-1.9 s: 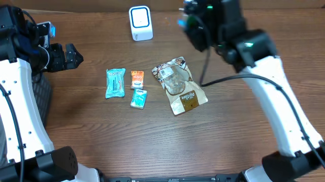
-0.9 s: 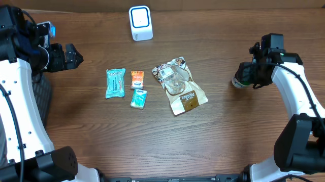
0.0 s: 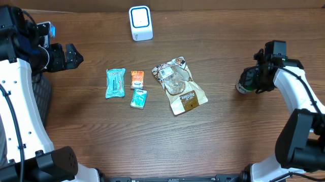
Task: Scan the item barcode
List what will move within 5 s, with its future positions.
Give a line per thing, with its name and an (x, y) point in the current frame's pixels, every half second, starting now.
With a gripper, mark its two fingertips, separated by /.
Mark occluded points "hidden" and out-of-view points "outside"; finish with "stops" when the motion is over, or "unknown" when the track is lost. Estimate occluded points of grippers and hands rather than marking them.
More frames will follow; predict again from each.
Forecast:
small teal tissue pack: (139, 99) (139, 99) (139, 99) (139, 99) (140, 99) (145, 109) (147, 107) (148, 107) (149, 106) (148, 106) (159, 73)
robot's right gripper: (242, 82)/(255, 84) (235, 78)/(258, 82) (203, 48)/(219, 55) (146, 86)/(158, 88) (138, 106)/(147, 107) (150, 113)/(150, 113) (148, 110)/(155, 101) (151, 102)/(159, 99) (153, 108)/(157, 106) (155, 107)/(155, 107) (167, 73)/(167, 73)

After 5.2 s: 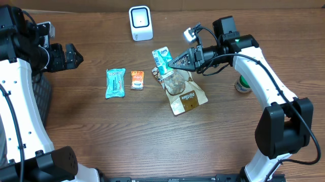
small teal tissue pack: (163, 60) (167, 55) (167, 57) (164, 27) hidden (141, 12) (141, 11) (170, 15) (211, 48) (228, 70) (230, 72)
robot's right gripper: (170, 66)/(170, 66) (175, 62)/(175, 62) (172, 65)/(172, 65) (172, 34)/(172, 34) outside (146, 14)/(146, 14) (148, 17)/(148, 17) (176, 16)/(176, 16) (222, 59)/(222, 59) (231, 71)/(231, 71) (219, 65)/(238, 67)

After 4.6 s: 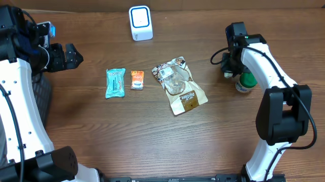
small orange packet: (137, 80) (137, 80) (137, 80) (137, 80) (138, 78) (137, 87) (137, 89) (137, 89) (136, 88) (136, 90) (146, 61)
robot's right gripper: (232, 71)/(234, 71) (202, 56)/(225, 60) (151, 75)/(164, 77) (135, 86)/(146, 89) (139, 85)/(145, 86) (141, 94)/(145, 94) (143, 92)/(148, 92) (143, 96)/(149, 97) (142, 92)/(147, 92) (143, 94)/(143, 94) (153, 66)/(153, 66)

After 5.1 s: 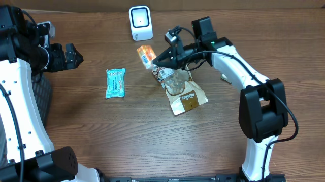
small orange packet: (147, 57) (157, 50) (158, 54) (162, 56) (166, 2) hidden (136, 11) hidden (190, 6) (217, 41) (230, 66)
robot's right gripper: (155, 64)/(155, 64) (164, 59)/(164, 59) (164, 59)/(164, 59) (172, 68)/(172, 68) (172, 1)/(172, 1) (147, 4)/(147, 4) (146, 14)/(146, 14) (145, 15)/(145, 14) (163, 15)/(163, 15) (227, 51)/(227, 51) (231, 71)/(231, 71)

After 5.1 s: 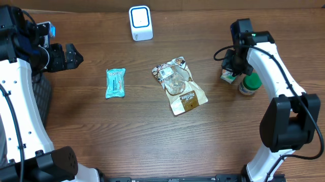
small orange packet: (231, 70) (237, 73) stops
beige and brown snack pouch: (180, 86) (180, 86) (180, 86) (180, 86) (180, 86) (180, 86) (180, 86) (179, 86) (173, 86) (169, 86) (170, 86)
robot's left gripper: (48, 66)/(78, 60) (48, 66)/(78, 60) (48, 66)/(78, 60) (48, 66)/(78, 60) (48, 66)/(78, 60) (48, 66)/(78, 60) (48, 66)/(78, 60) (58, 59)/(78, 46) (123, 63)/(123, 63) (141, 66)/(141, 66) (166, 71)/(166, 72)
robot's right gripper: (233, 71)/(233, 71) (232, 71)/(244, 75) (190, 65)/(202, 66) (145, 92)/(154, 89) (154, 88)/(162, 86) (175, 80)/(185, 80) (201, 77)/(210, 78) (201, 79)/(210, 79) (195, 86)/(203, 87) (184, 97)/(190, 97) (198, 81)/(203, 82)

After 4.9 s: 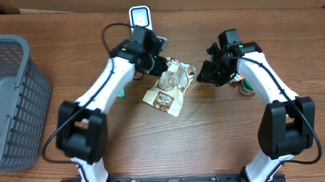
beige and brown snack pouch: (170, 86) (170, 86) (170, 90) (171, 94) (171, 98) (173, 98) (175, 99) (175, 97) (175, 96) (176, 89) (181, 85)
robot's left gripper: (164, 68)/(164, 68) (166, 75)/(166, 75) (161, 85)/(161, 85) (159, 96)/(159, 96) (163, 77)/(163, 77) (163, 88)/(163, 88) (166, 89)/(166, 89) (166, 89)/(166, 89) (154, 83)/(154, 83) (105, 40)/(117, 39) (61, 54)/(88, 46)
robot's right gripper: (198, 81)/(203, 81) (197, 85)/(199, 86) (194, 87)/(196, 87) (188, 91)/(191, 91) (188, 92)/(191, 93) (187, 93)/(193, 95) (176, 99)/(183, 101) (173, 91)/(175, 92) (173, 93)/(175, 93) (174, 89)/(175, 89) (183, 83)/(184, 82)

